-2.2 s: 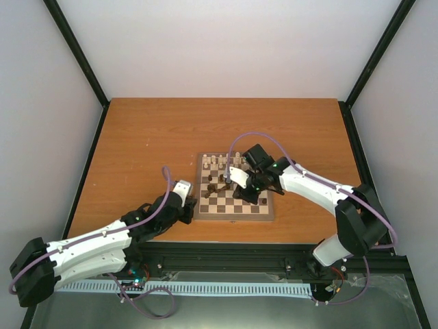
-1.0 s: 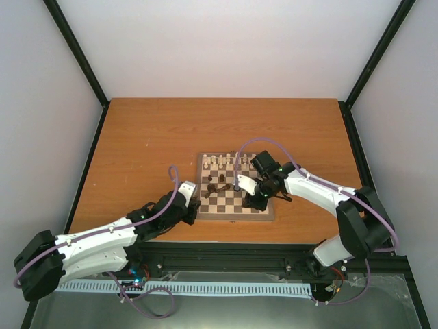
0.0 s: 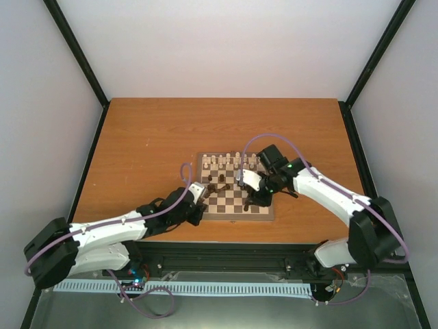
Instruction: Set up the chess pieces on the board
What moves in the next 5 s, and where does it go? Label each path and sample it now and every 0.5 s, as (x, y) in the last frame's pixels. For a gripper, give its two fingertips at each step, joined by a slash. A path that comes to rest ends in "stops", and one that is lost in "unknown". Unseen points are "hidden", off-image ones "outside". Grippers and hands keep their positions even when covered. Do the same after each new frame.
robot's left gripper: (202, 204)/(206, 206) (228, 207)/(231, 210) (231, 210)/(234, 213) (226, 206)/(233, 211) (225, 199)/(232, 208) (228, 202)/(233, 209) (233, 204)/(234, 205) (248, 200)/(249, 202) (256, 208)/(257, 211) stops
robot's right gripper: (246, 203)/(249, 194) (249, 207)/(249, 197) (248, 210)/(248, 199) (248, 211)/(247, 200) (251, 195)/(253, 185) (273, 177)/(281, 170) (274, 176)/(281, 170) (283, 173)/(291, 169) stops

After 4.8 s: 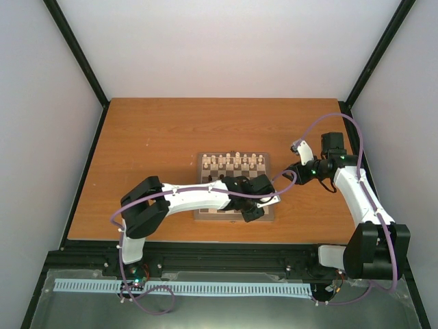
dark chess knight: (222, 178) (222, 178) hidden (222, 178) (222, 178) (222, 178) (222, 178) (220, 178) (221, 174) (217, 197) (214, 205)
robot's left gripper: (256, 208)/(257, 210) (256, 206)/(258, 212) (243, 171)/(259, 196) (195, 131)/(222, 147) (166, 132)/(187, 133) (161, 131)/(186, 130) (161, 130)/(186, 129) (163, 130)/(187, 129) (163, 130)/(187, 129) (158, 128)/(184, 127) (158, 128)/(183, 127)
robot's right gripper: (283, 174)/(291, 170) (283, 174)/(291, 170) (281, 175)/(288, 170) (274, 174)/(280, 169) (246, 174)/(251, 167) (223, 178)/(226, 171) (221, 181)/(223, 176) (221, 179)/(222, 178) (222, 174)/(223, 173) (218, 198)/(219, 196) (216, 207)/(216, 205)

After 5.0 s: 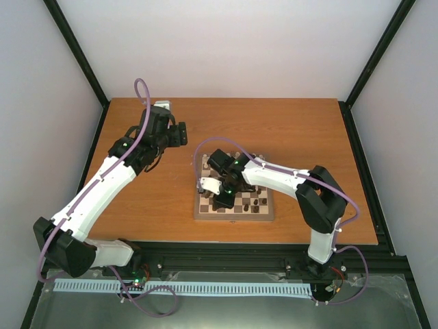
robot's left gripper: (158, 128)/(183, 127) (159, 128)/(184, 127) (159, 128)/(185, 127) (183, 141)/(196, 142) (209, 170)/(215, 172) (207, 172)/(214, 175) (210, 176)/(213, 178) (203, 168)/(206, 169) (195, 193)/(198, 194) (193, 195)/(195, 196) (211, 193)/(213, 194)
robot's right gripper: (216, 207)/(216, 206) (213, 208)/(214, 206) (214, 209)/(216, 203) (251, 185)/(255, 178) (260, 190)/(265, 182) (259, 191)/(265, 182) (259, 191)/(264, 183) (259, 191)/(264, 183) (259, 191)/(264, 183) (245, 172)/(247, 164) (253, 176)/(256, 169)

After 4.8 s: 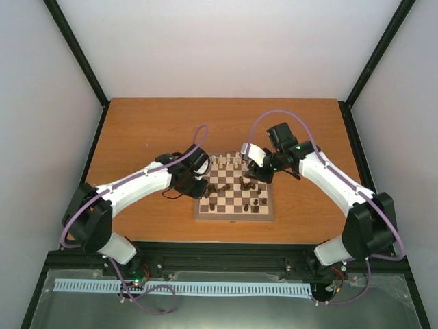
robot's left gripper: (199, 193)/(202, 194) (233, 191)/(235, 193) (243, 194)/(245, 196) (244, 198)/(246, 200) (246, 199)/(248, 202) (244, 196)/(249, 201) (213, 183)/(222, 190) (204, 192)/(213, 196) (206, 194)/(212, 197) (208, 188)/(211, 190) (211, 185)/(214, 187)
robot's right gripper: (246, 176)/(249, 168) (270, 172)/(275, 166) (276, 178)/(282, 173) (277, 177)/(283, 172) (277, 177)/(283, 172) (277, 177)/(283, 172) (276, 178)/(282, 173) (274, 180)/(280, 175) (274, 181)/(280, 175) (272, 182)/(278, 177) (268, 184)/(272, 178)

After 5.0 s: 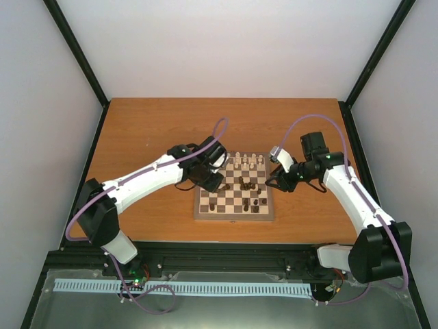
dark chess bishop: hidden hidden hidden hidden (233, 199) (235, 195) (234, 188) (234, 182) (235, 181) (237, 180) hidden
robot's left gripper: (213, 183)/(216, 185) (227, 192)/(229, 193) (227, 197)/(230, 198) (227, 197)/(229, 198) (230, 198)/(232, 199) (231, 199)/(233, 200) (221, 183)/(228, 191) (223, 171)/(230, 182) (235, 178)/(237, 182) (233, 179)/(235, 182) (221, 186)/(223, 189)
robot's right gripper: (266, 183)/(271, 176) (238, 193)/(239, 182) (231, 199)/(230, 188) (233, 196)/(232, 184) (236, 200)/(235, 188) (236, 199)/(235, 193) (238, 190)/(239, 185) (237, 183)/(237, 180) (237, 184)/(237, 180) (238, 187)/(239, 176) (265, 165)/(272, 155)

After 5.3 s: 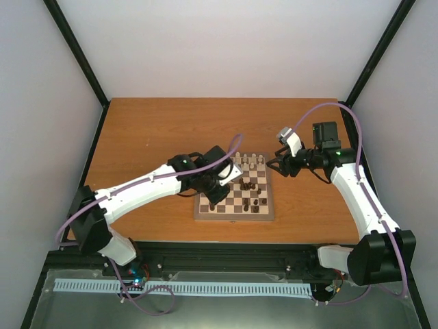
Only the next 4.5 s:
robot's left gripper: (223, 192)/(226, 195) (225, 200)/(226, 203) (222, 204)/(224, 207) (221, 204)/(224, 209) (221, 182)/(228, 193) (197, 176)/(205, 180) (163, 171)/(181, 170) (144, 166)/(162, 163) (145, 166)/(162, 163) (147, 167)/(164, 164)
robot's right gripper: (268, 164)/(276, 155) (268, 165)/(276, 156) (268, 165)/(276, 156) (268, 165)/(276, 157) (267, 168)/(274, 160) (247, 172)/(250, 163) (219, 179)/(221, 170) (214, 189)/(215, 179) (212, 189)/(213, 183) (212, 188)/(214, 184)

